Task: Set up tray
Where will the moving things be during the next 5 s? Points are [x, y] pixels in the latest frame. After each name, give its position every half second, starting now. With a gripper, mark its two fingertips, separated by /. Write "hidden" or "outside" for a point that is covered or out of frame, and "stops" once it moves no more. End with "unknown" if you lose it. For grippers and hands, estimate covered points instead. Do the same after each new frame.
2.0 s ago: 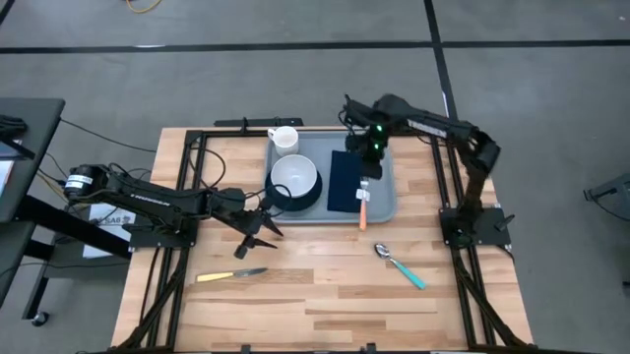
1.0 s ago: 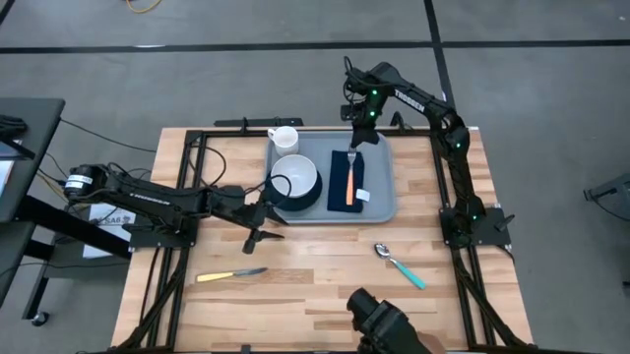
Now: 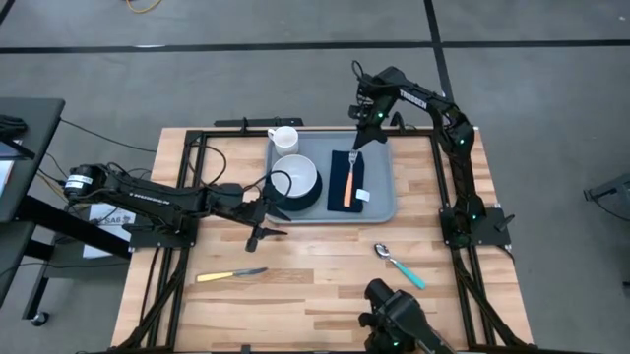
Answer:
robot's left gripper: [292, 222]/[289, 233] [293, 220]/[290, 232] [293, 220]/[290, 232] [292, 221]/[289, 233] [292, 221]/[289, 233] [292, 221]/[289, 233] [285, 216]/[284, 227] [275, 227]/[274, 238] [267, 226]/[265, 237] [268, 222]/[265, 234] [267, 220]/[264, 232]
robot's right gripper: [354, 150]/[354, 150] [351, 153]/[351, 153] [350, 160]/[350, 160] [349, 156]/[348, 155] [347, 157]/[347, 155] [348, 155]/[348, 153] [350, 165]/[350, 164] [366, 176]/[366, 174] [387, 225]/[388, 224] [380, 251]/[383, 246] [392, 259]/[397, 254]

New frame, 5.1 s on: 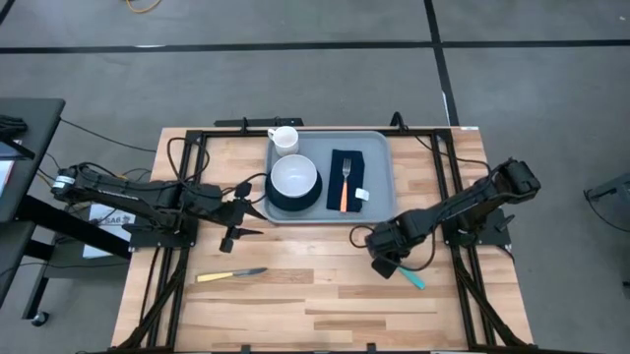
teal-handled spoon: [399, 265] [395, 265] [391, 265] [382, 264] [364, 249] [345, 205] [341, 182] [336, 174] [333, 174] [335, 178] [336, 180]
robot's right gripper: [391, 261]/[395, 256] [391, 260]/[395, 255] [388, 258]/[389, 257] [373, 257]/[374, 256] [354, 244]/[354, 244] [336, 178]/[336, 178] [339, 155]/[340, 155] [334, 166]/[334, 166] stops

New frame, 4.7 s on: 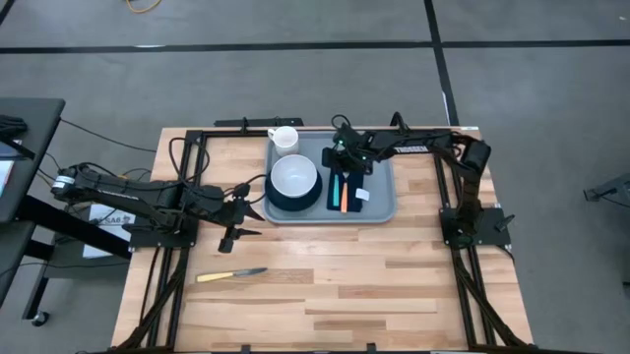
robot's left gripper: [265, 221]/[262, 233] [264, 222]/[261, 233] [264, 222]/[261, 233] [264, 221]/[261, 233] [261, 243]/[256, 253] [257, 242]/[255, 251] [235, 262]/[234, 271] [219, 263]/[220, 272] [219, 259]/[220, 269] [226, 263]/[227, 273] [225, 263]/[226, 273]
robot's right gripper: [335, 170]/[335, 170] [334, 171]/[335, 171] [332, 172]/[336, 173] [343, 163]/[346, 162] [386, 136]/[390, 135] [388, 169]/[392, 167] [371, 179]/[376, 177] [369, 186]/[373, 184] stops

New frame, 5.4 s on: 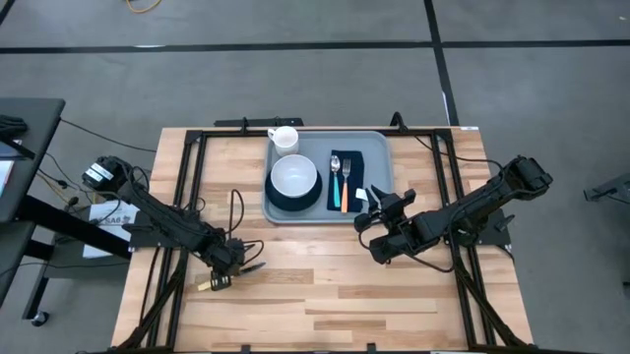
yellow-handled knife: [231, 276] [231, 278] [231, 278] [231, 278] [231, 278] [231, 277] [231, 275] [231, 272] [236, 267] [259, 254] [282, 241]
robot's left gripper: [226, 264]/[227, 274] [230, 262]/[231, 272] [231, 268]/[234, 278] [233, 269]/[236, 278] [230, 268]/[233, 277] [229, 273]/[231, 282] [227, 269]/[229, 276] [229, 266]/[229, 268] [235, 265]/[235, 267] [248, 260]/[248, 261] [278, 241]/[277, 243]
robot's right gripper: [366, 188]/[370, 186] [366, 189]/[370, 187] [366, 189]/[370, 187] [366, 189]/[370, 187] [365, 191]/[369, 189] [364, 192]/[368, 189] [364, 192]/[368, 189] [364, 192]/[368, 189] [364, 192]/[368, 190] [361, 192]/[365, 190] [355, 199]/[359, 196]

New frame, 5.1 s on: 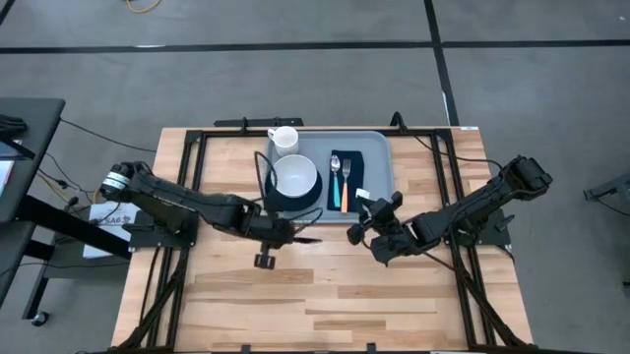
yellow-handled knife: [286, 238] [284, 251] [282, 265] [287, 272] [293, 278] [287, 283] [312, 247] [337, 210] [352, 186] stops
robot's left gripper: [286, 237]/[285, 239] [303, 246]/[302, 248] [286, 265]/[284, 266] [276, 274]/[274, 275] [291, 278]/[288, 279] [285, 280]/[283, 281] [305, 250]/[303, 251] [329, 207]/[329, 209] [340, 178]/[341, 180] [340, 175]/[340, 176] [345, 178]/[345, 180]
robot's right gripper: [353, 199]/[357, 196] [339, 209]/[342, 205] [332, 238]/[333, 232] [324, 258]/[323, 252] [306, 255]/[306, 249] [308, 264]/[308, 258] [328, 258]/[329, 253] [340, 236]/[342, 231] [353, 208]/[357, 204] [362, 194]/[366, 190] [366, 191]/[369, 186]

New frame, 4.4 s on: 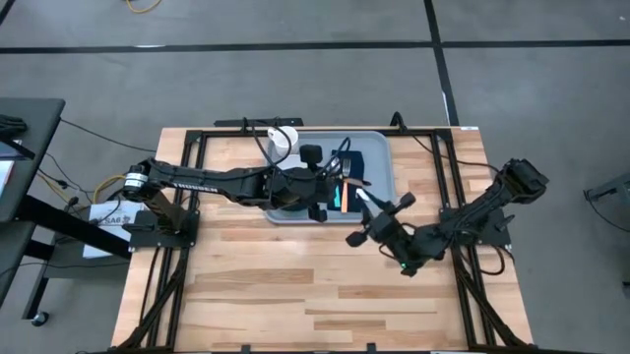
robot's left gripper: [340, 175]/[340, 177] [343, 177]/[344, 179] [348, 179]/[348, 181] [347, 179]/[347, 180] [347, 180]/[347, 182] [346, 180]/[346, 181] [348, 185]/[348, 187] [331, 189]/[331, 198] [287, 193]/[286, 202] [258, 199]/[257, 207] [243, 193]/[243, 201]
robot's right gripper: [358, 194]/[362, 191] [369, 195]/[372, 190] [353, 190]/[356, 186] [347, 183]/[351, 180] [349, 187]/[353, 183] [353, 184]/[354, 183] [355, 186]/[355, 186] [369, 187]/[369, 187] [392, 172]/[392, 172] [345, 186]/[345, 186] [363, 156]/[363, 156]

